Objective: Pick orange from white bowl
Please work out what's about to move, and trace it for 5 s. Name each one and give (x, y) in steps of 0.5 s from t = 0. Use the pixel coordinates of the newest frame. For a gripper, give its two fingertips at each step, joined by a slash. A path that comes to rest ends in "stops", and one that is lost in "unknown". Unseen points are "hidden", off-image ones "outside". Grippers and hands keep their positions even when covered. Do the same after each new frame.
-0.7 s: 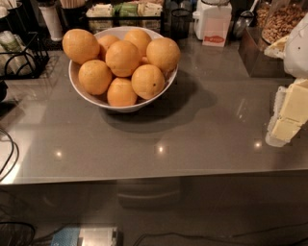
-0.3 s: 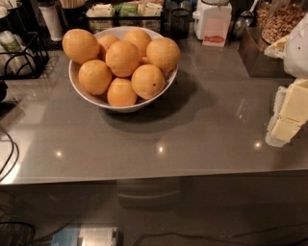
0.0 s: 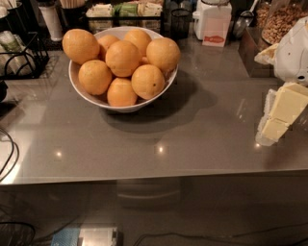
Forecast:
robot gripper: (264, 141)/(257, 59) (225, 126)/(212, 54) (197, 111)/(179, 38) (180, 99)/(159, 20) (172, 89)/(150, 8) (156, 68)/(139, 0) (150, 70)/(138, 0) (141, 73)/(137, 3) (133, 73)/(135, 8) (135, 77)/(141, 16) (132, 82)/(140, 22)

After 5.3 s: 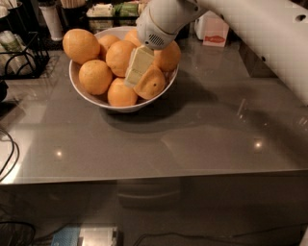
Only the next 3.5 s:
orange: (123, 58) (123, 58) (123, 58) (123, 58) (123, 57) (119, 54) (113, 42) (112, 34)
robot gripper: (129, 84)/(137, 23) (124, 88)/(133, 26) (121, 84)/(129, 33) (120, 78)/(127, 39) (120, 77)/(127, 38) (116, 73)/(122, 34) (112, 64)/(116, 20) (112, 59)/(114, 11)

